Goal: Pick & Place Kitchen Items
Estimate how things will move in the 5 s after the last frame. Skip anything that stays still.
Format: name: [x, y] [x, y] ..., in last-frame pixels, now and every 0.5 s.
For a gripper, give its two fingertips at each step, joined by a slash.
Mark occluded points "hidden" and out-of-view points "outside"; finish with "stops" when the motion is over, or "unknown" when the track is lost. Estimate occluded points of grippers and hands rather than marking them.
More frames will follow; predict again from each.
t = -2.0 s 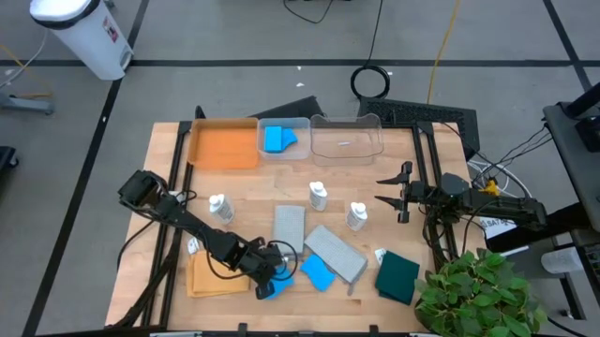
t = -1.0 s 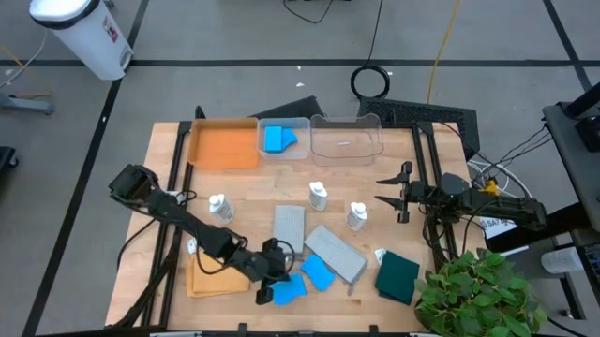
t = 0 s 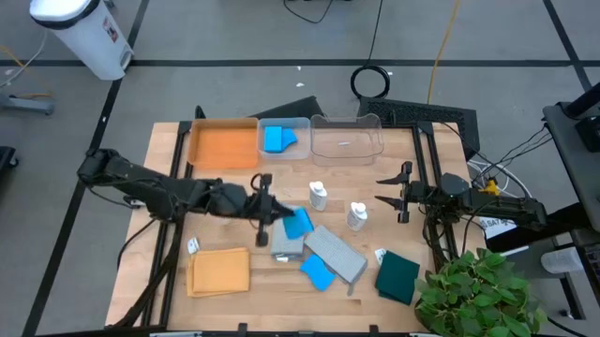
blue sponge: [297, 223] [294, 172] [284, 130] [279, 120] [279, 127] [278, 132] [274, 138] [272, 141] stops
robot's left gripper: [296, 211]/[296, 211] [294, 157]/[294, 157] [277, 119]/[277, 120] [273, 116]/[273, 116] [274, 125]/[274, 125] [272, 132]/[272, 132] [267, 136]/[267, 136] [264, 139]/[264, 139] [261, 135]/[268, 139] [261, 129]/[271, 135] [277, 150]/[281, 161]

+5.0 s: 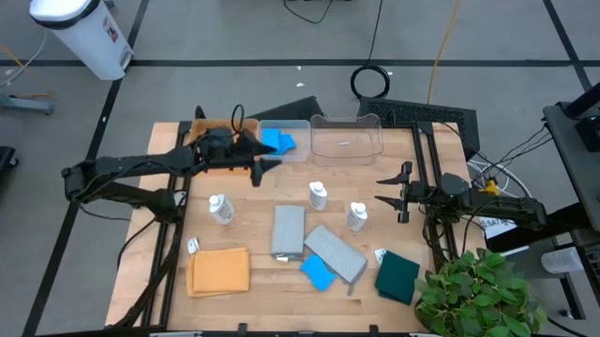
robot's left gripper: [277, 150]/[281, 161] [285, 169]/[284, 183] [284, 166]/[285, 180] [284, 166]/[285, 180] [285, 168]/[285, 183] [286, 177]/[285, 190] [285, 198]/[284, 213] [283, 213]/[281, 230] [283, 221]/[280, 237] [281, 228]/[277, 245] [278, 233]/[274, 251]

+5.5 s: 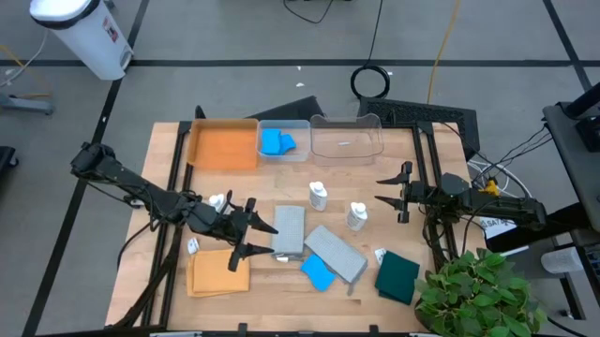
robot's left gripper: [278, 233]/[274, 251] [281, 237]/[278, 255] [293, 244]/[290, 261] [302, 264]/[297, 281] [304, 281]/[297, 297] [302, 266]/[295, 282] [294, 264]/[287, 281] [277, 234]/[273, 251] stops
robot's right gripper: [375, 196]/[376, 185] [375, 196]/[376, 185] [375, 196]/[376, 185] [375, 196]/[376, 185] [375, 196]/[376, 185] [375, 196]/[376, 185] [375, 196]/[376, 185] [376, 188]/[379, 176] [380, 190]/[379, 181] [391, 191]/[385, 184] [365, 249]/[358, 235]

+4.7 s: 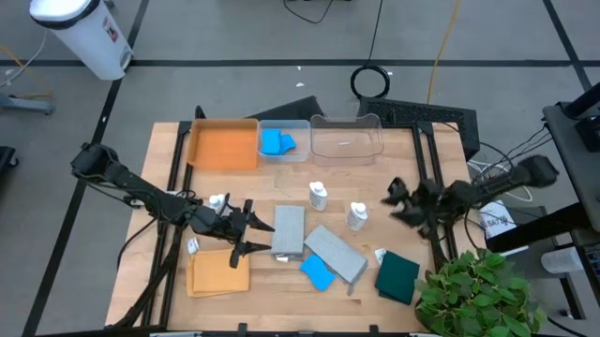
white bottle: [356, 216] [356, 216] [359, 214] [371, 206] [380, 207] stops
green potted plant: [476, 300] [468, 312] [447, 325] [458, 308] [453, 315] stops
robot's right gripper: [391, 210]/[383, 200] [340, 280]/[334, 265] [310, 269]/[307, 250] [334, 201]/[339, 187] [329, 234]/[329, 218] [319, 265]/[315, 250] [320, 264]/[317, 251] [315, 257]/[315, 256] [310, 252]/[310, 252] [312, 267]/[308, 251] [316, 255]/[315, 250]

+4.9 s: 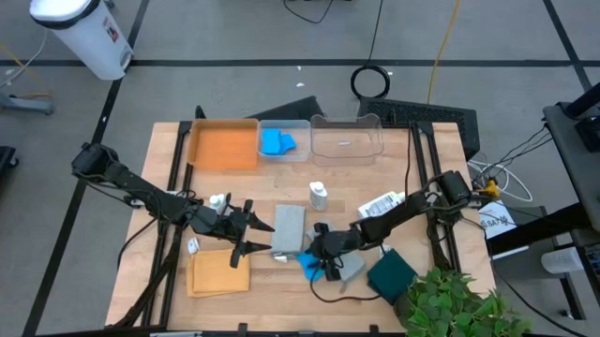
blue sponge: [311, 265] [313, 259] [316, 258] [319, 257] [317, 247] [316, 236] [315, 228] [317, 220] [314, 209] [302, 204] [301, 204]
robot's left gripper: [275, 232]/[272, 247] [275, 232]/[272, 247] [275, 232]/[272, 247] [275, 231]/[272, 247] [275, 232]/[272, 247] [276, 230]/[272, 246] [290, 229]/[289, 244] [309, 218]/[312, 231] [310, 210]/[314, 224] [312, 220]/[313, 234] [307, 221]/[308, 235]
robot's right gripper: [315, 257]/[314, 248] [315, 252]/[315, 252] [310, 255]/[310, 254] [311, 254]/[309, 240] [312, 247]/[312, 246] [310, 234]/[310, 234] [319, 213]/[319, 213] stops

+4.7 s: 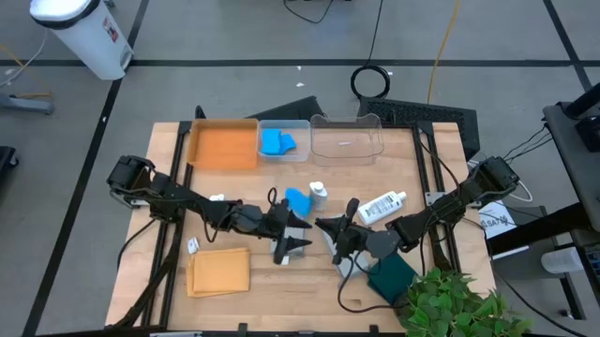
blue sponge: [297, 202] [303, 205] [303, 205] [303, 205] [303, 205] [302, 205] [300, 202] [288, 182] [281, 146] [288, 145] [291, 147]
robot's left gripper: [312, 228]/[312, 242] [301, 217]/[304, 230] [298, 216]/[302, 231] [308, 216]/[310, 229] [305, 208]/[308, 221] [305, 202]/[309, 215] [307, 208]/[307, 210] [290, 186]/[290, 187] [283, 144]/[283, 144] [292, 142]/[294, 145] [286, 142]/[296, 157]

